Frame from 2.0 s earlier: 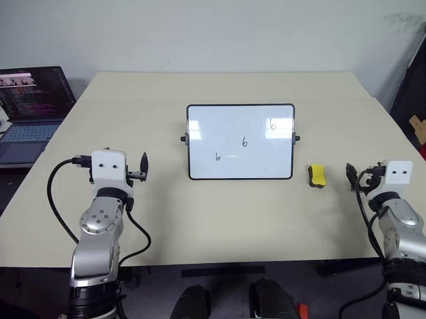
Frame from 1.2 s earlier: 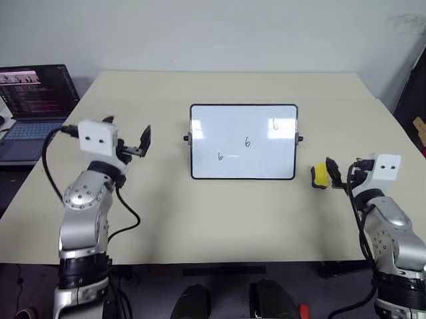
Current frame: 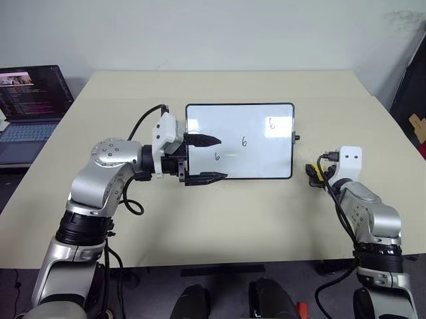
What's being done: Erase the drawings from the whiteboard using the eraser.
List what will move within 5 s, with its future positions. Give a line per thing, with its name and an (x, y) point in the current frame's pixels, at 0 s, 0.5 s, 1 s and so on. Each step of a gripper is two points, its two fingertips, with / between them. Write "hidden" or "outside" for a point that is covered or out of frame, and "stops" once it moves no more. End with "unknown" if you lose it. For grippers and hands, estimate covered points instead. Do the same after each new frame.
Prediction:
yellow and black eraser: (317, 176) (318, 176) (319, 175) (314, 170) (295, 142) (273, 120) (276, 115) (269, 114) (268, 112) (272, 132) (269, 130)
left gripper: (222, 142)/(228, 175) (230, 149)/(234, 182) (248, 156)/(251, 189) (219, 152)/(230, 178) (194, 116)/(218, 136) (201, 113)/(224, 131) (202, 115)/(225, 134) (201, 117)/(224, 136) stops
right gripper: (306, 164)/(335, 164) (307, 166)/(331, 166) (309, 167)/(326, 166) (305, 163)/(320, 161) (283, 136)/(300, 132) (262, 116)/(279, 111) (266, 112)/(282, 107) (260, 111)/(276, 106) (258, 109)/(274, 104) (262, 130)/(278, 124) (260, 127)/(275, 122)

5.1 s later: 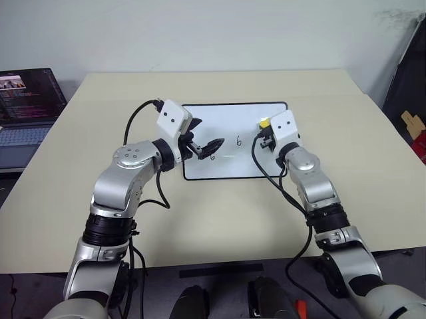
yellow and black eraser: (268, 128) (271, 128) (271, 131) (273, 122) (273, 132) (273, 133) (274, 119) (277, 129) (268, 127) (248, 131) (251, 132)
left gripper: (202, 120)/(225, 139) (202, 124)/(225, 143) (203, 125)/(225, 144) (204, 126)/(226, 146) (204, 126)/(226, 146) (204, 126)/(226, 146) (204, 126)/(226, 146) (200, 128)/(222, 146) (185, 131)/(209, 149) (191, 138)/(212, 156) (191, 144)/(212, 162)
right gripper: (259, 126)/(274, 120) (262, 124)/(277, 120) (262, 127)/(277, 123) (264, 119)/(279, 114) (263, 129)/(279, 124) (264, 130)/(279, 125) (265, 116)/(280, 111) (266, 125)/(282, 120) (257, 124)/(272, 118) (238, 130)/(252, 121) (241, 132)/(255, 123)

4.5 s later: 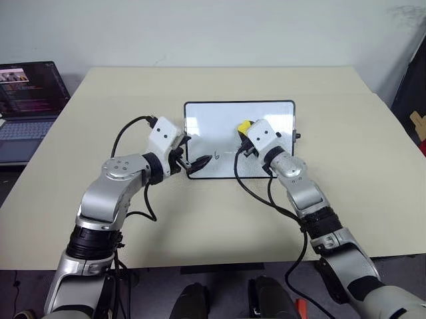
yellow and black eraser: (248, 131) (251, 132) (254, 134) (250, 145) (251, 139) (229, 156) (230, 157) (240, 180) (229, 162) (222, 155) (222, 155)
left gripper: (191, 138)/(212, 156) (191, 144)/(212, 162) (191, 150)/(211, 168) (188, 154)/(208, 171) (181, 156)/(202, 171) (174, 162)/(195, 176) (173, 165)/(194, 179) (173, 160)/(195, 176) (175, 156)/(196, 173) (179, 158)/(199, 175) (179, 161)/(199, 178)
right gripper: (238, 130)/(252, 121) (241, 132)/(255, 123) (244, 133)/(258, 125) (240, 145)/(253, 135) (240, 139)/(252, 128) (220, 159)/(226, 144) (220, 160)/(227, 146) (229, 183)/(235, 169) (219, 165)/(225, 151) (213, 159)/(218, 145) (213, 159)/(218, 146)

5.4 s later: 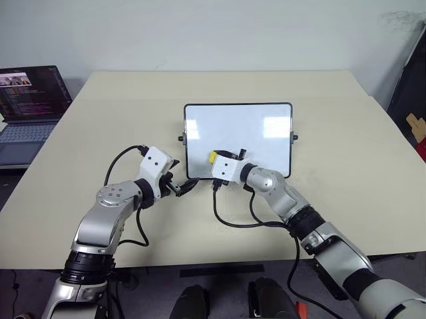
yellow and black eraser: (219, 159) (226, 146) (225, 164) (228, 149) (227, 159) (269, 164) (312, 172) (327, 181) (327, 186) stops
left gripper: (180, 161)/(200, 178) (180, 161)/(201, 178) (180, 161)/(201, 178) (182, 161)/(202, 178) (192, 160)/(212, 178) (228, 160)/(242, 184) (272, 164)/(279, 193) (288, 165)/(291, 195) (260, 158)/(271, 182) (185, 166)/(210, 177) (143, 185)/(174, 187)
right gripper: (210, 163)/(214, 150) (216, 150)/(223, 137) (216, 167)/(220, 155) (218, 152)/(224, 139) (218, 163)/(223, 150) (259, 165)/(269, 154) (301, 169)/(317, 163) (317, 173)/(333, 170) (311, 170)/(339, 165) (322, 178)/(353, 177) (341, 195)/(374, 196)

